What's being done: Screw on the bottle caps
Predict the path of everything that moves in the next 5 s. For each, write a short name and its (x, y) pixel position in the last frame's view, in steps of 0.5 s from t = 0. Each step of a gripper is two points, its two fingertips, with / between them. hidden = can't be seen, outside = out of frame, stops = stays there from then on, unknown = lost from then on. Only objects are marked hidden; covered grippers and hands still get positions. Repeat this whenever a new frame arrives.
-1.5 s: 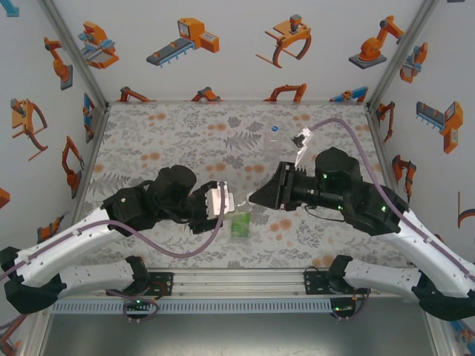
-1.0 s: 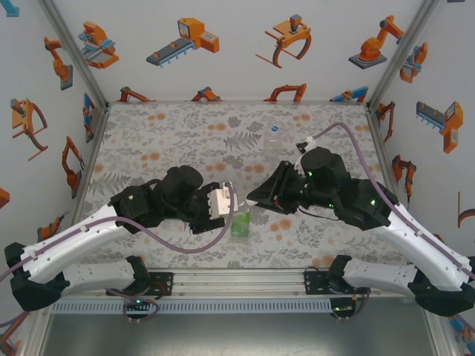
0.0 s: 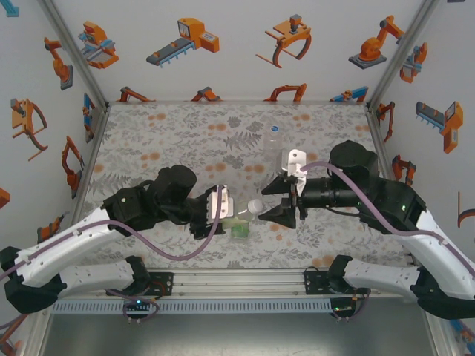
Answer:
yellow-label bottle: (231, 217) (231, 217) (230, 218) (230, 217) (227, 211) (224, 205) (224, 202) (225, 201) (224, 201) stops
white bottle cap: (255, 206) (255, 207) (254, 208) (253, 207) (250, 199) (248, 191) (247, 189) (247, 189) (246, 187) (244, 186) (243, 183)
robot's left gripper: (234, 209)/(233, 229) (235, 212)/(233, 232) (235, 212)/(234, 232) (235, 211)/(233, 232) (232, 208)/(232, 228) (227, 197)/(230, 216) (227, 194)/(231, 213) (226, 194)/(230, 212) (227, 196)/(231, 215) (226, 194)/(230, 213) (225, 192)/(230, 210)
robot's right gripper: (255, 207)/(257, 186) (254, 215)/(253, 194) (250, 209)/(249, 193) (248, 209)/(248, 194) (246, 200)/(247, 189) (250, 177)/(256, 176) (248, 175)/(255, 176) (247, 173)/(256, 175) (247, 170)/(256, 173) stops

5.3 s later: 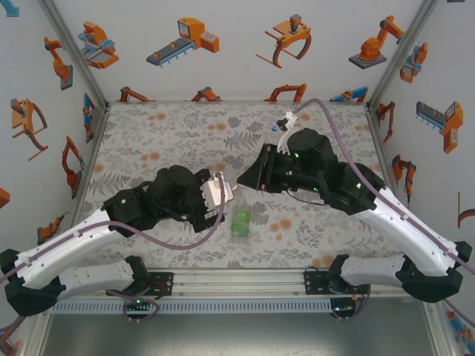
yellow-label bottle: (221, 196) (227, 174) (243, 151) (243, 146) (243, 142) stops
white bottle cap: (242, 179) (237, 158) (243, 131) (244, 126) (244, 122) stops
robot's left gripper: (221, 188)/(228, 213) (183, 176)/(203, 201) (178, 187)/(203, 199) (181, 202)/(208, 205) (179, 209)/(204, 206) (185, 217)/(212, 211) (220, 211)/(248, 211) (230, 217)/(257, 217) (232, 225)/(255, 224) (237, 226)/(251, 225) (235, 219)/(249, 219)
robot's right gripper: (243, 163)/(251, 165) (235, 140)/(244, 140) (239, 119)/(248, 118) (241, 112)/(250, 111) (238, 113)/(251, 110) (244, 106)/(259, 103) (272, 131)/(288, 128) (290, 150)/(306, 148) (293, 158)/(309, 156) (295, 164)/(311, 162) (290, 175)/(304, 175)

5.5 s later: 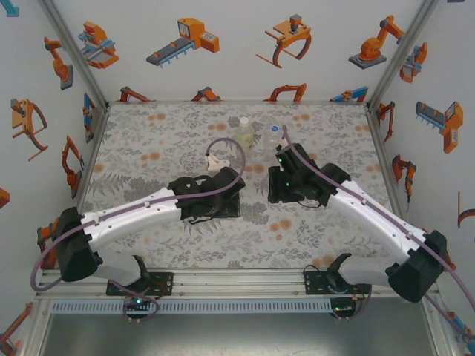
green-label bottle: (229, 197) (194, 191) (184, 193) (185, 193) (186, 193) (190, 192) (193, 191) stops
robot's left gripper: (223, 198)/(238, 198) (191, 195)/(206, 193) (181, 200)/(195, 198) (182, 201)/(197, 199) (183, 201)/(197, 199) (186, 200)/(201, 198) (192, 200)/(207, 198) stops
robot's right gripper: (269, 185)/(281, 184) (252, 178)/(265, 177) (251, 175)/(263, 174) (250, 175)/(262, 174) (252, 173)/(260, 172) (254, 193)/(262, 192) (257, 210)/(267, 209) (254, 205)/(265, 204) (254, 206)/(266, 205) stops

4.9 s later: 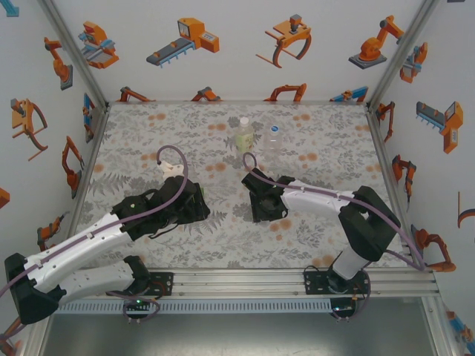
robot's right gripper: (256, 209)/(267, 208) (256, 209)/(267, 208) (257, 209)/(267, 208) (256, 209)/(266, 208) (256, 210)/(267, 209) (257, 210)/(262, 211) (271, 205)/(278, 209) (266, 200)/(276, 202) (259, 206)/(270, 206) stops

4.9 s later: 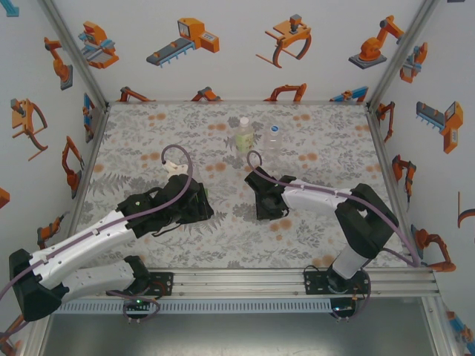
green-label bottle: (198, 192) (209, 197) (216, 213) (220, 225) (221, 228) (221, 228) (222, 228) (221, 231) (223, 228) (225, 224) (226, 217)
translucent bottle cap: hidden hidden hidden (261, 206) (257, 215) (251, 222) (250, 219) (250, 224) (251, 221) (251, 216) (252, 207)
robot's left gripper: (195, 201)/(209, 198) (205, 201)/(218, 203) (224, 209)/(230, 223) (220, 221)/(221, 238) (221, 221)/(221, 239) (221, 222)/(220, 241) (223, 221)/(222, 239) (223, 225)/(221, 244) (228, 223)/(226, 241) (228, 224)/(226, 243) (229, 211)/(229, 230)
robot's right gripper: (260, 207)/(268, 207) (252, 198)/(260, 197) (247, 195)/(251, 188) (256, 211)/(255, 198) (254, 221)/(251, 208) (248, 229)/(245, 215) (247, 224)/(245, 210) (249, 233)/(245, 220) (251, 231)/(248, 217) (252, 231)/(248, 217) (252, 200)/(254, 190)

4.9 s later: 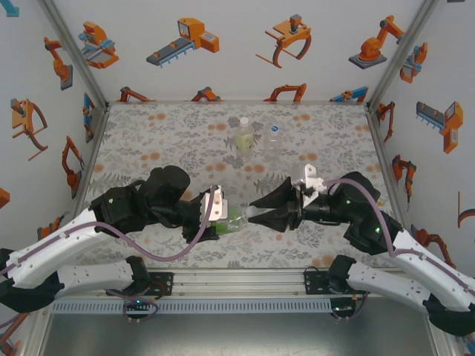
green-label bottle: (226, 221) (227, 203) (232, 204) (236, 208) (239, 219) (239, 220) (237, 214) (235, 207) (233, 203) (234, 211) (235, 219)
translucent bottle cap: (252, 212) (250, 188) (249, 188) (252, 192) (262, 209) (262, 211) (259, 204) (255, 196) (252, 190) (254, 197) (258, 211)
robot's left gripper: (229, 215)/(228, 234) (228, 197)/(231, 215) (233, 196)/(237, 214) (240, 202)/(242, 221) (242, 212)/(241, 232) (242, 215)/(240, 234) (236, 211)/(236, 230) (234, 200)/(237, 218) (236, 199)/(239, 217) (238, 205)/(239, 224) (240, 215)/(238, 234)
robot's right gripper: (252, 209)/(252, 197) (254, 173)/(259, 176) (253, 173)/(264, 180) (264, 180)/(275, 166) (263, 219)/(261, 196) (260, 219)/(257, 204) (252, 201)/(254, 190) (261, 179)/(267, 183) (259, 174)/(269, 178) (264, 180)/(274, 167) (261, 215)/(259, 191)

